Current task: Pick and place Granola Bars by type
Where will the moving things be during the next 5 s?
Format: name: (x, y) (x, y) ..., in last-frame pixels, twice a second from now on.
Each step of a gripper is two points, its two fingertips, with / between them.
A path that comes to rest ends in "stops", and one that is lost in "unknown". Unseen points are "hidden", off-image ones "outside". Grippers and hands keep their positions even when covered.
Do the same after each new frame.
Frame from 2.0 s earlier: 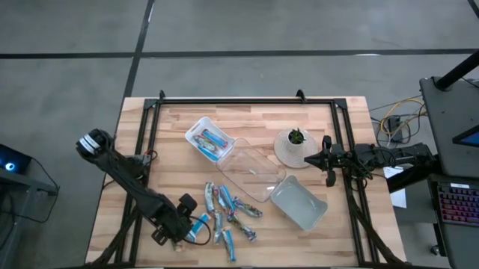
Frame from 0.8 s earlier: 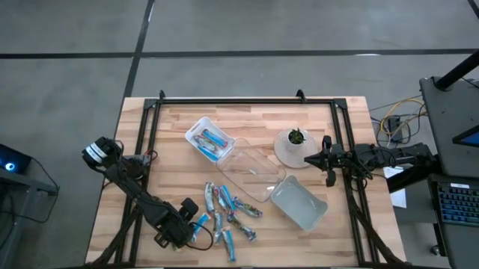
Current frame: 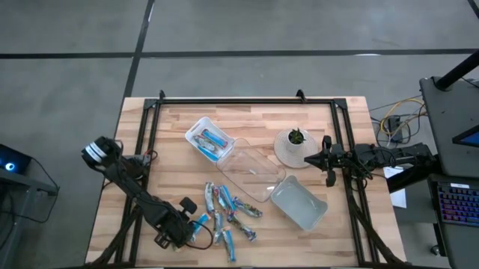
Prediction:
granola bar in green and silver-blue wrapper: hidden hidden (210, 208) (222, 194) (243, 197) (264, 201) (284, 199) (292, 180) (297, 193) (295, 198) (294, 203)
left gripper: (185, 229)/(180, 233) (182, 225)/(177, 229) (209, 204)/(205, 210) (221, 190)/(218, 196) (241, 193)/(239, 199) (261, 199)/(261, 204) (278, 198)/(281, 203) (287, 181)/(292, 185) (293, 193)/(297, 197) (293, 196)/(293, 200) (293, 199)/(290, 203)

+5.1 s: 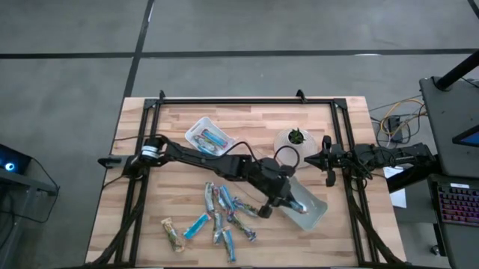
granola bar in green and silver-blue wrapper: (293, 204) (296, 197) (297, 198) (299, 196) (301, 192) (301, 191) (301, 192) (301, 198) (300, 205) stops
left gripper: (293, 200)/(289, 204) (296, 192)/(292, 197) (296, 194)/(292, 198) (298, 190)/(294, 195) (300, 187)/(295, 191) (300, 186)/(296, 191) (301, 185)/(294, 193) (300, 185)/(293, 194) (294, 186)/(289, 194) (265, 190)/(261, 199) (221, 214)/(214, 222)

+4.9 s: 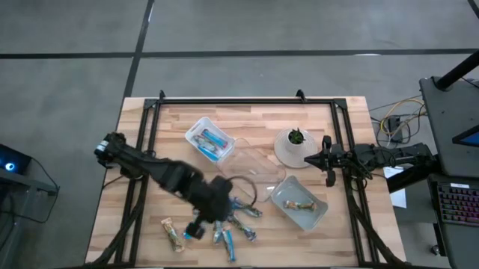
left gripper: (227, 211)/(220, 220) (200, 222)/(191, 230) (178, 230)/(166, 237) (175, 227)/(164, 233) (173, 223)/(162, 230) (172, 223)/(161, 229) (175, 226)/(163, 233) (177, 229)/(165, 236) (177, 231)/(166, 237) stops

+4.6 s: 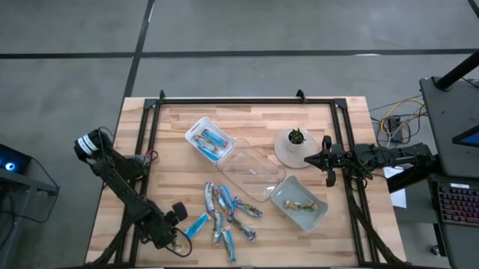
granola bar in green and tan wrapper: (173, 235) (171, 235) (169, 235) (185, 232) (200, 230) (222, 227) (251, 221) (274, 207) (290, 196) (299, 198) (303, 201)
left gripper: (176, 232)/(166, 238) (174, 232)/(166, 236) (171, 232)/(166, 235) (186, 228)/(181, 232) (201, 225)/(196, 229) (222, 222)/(217, 226) (249, 216)/(245, 220) (271, 201)/(267, 206) (284, 190)/(281, 196) (293, 193)/(290, 198) (298, 195)/(295, 201)

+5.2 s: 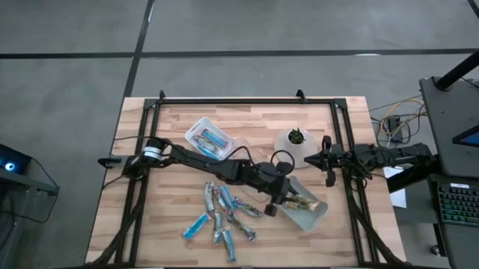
left gripper: (298, 196)/(295, 201) (296, 194)/(293, 199) (296, 192)/(293, 198) (296, 191)/(293, 196) (296, 190)/(293, 195) (296, 189)/(292, 195) (296, 187)/(291, 196) (294, 186)/(289, 195) (271, 186)/(267, 195) (244, 186)/(239, 194) (222, 197)/(217, 205)

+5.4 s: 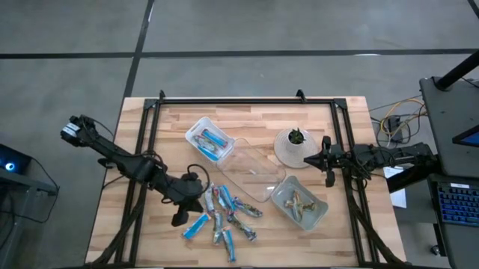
left gripper: (205, 205)/(199, 214) (202, 202)/(196, 214) (200, 203)/(193, 214) (199, 204)/(191, 215) (203, 211)/(193, 220) (207, 218)/(196, 225) (209, 221)/(197, 229) (208, 223)/(197, 230) (208, 222)/(198, 229) (210, 222)/(200, 230) (212, 223)/(203, 231)

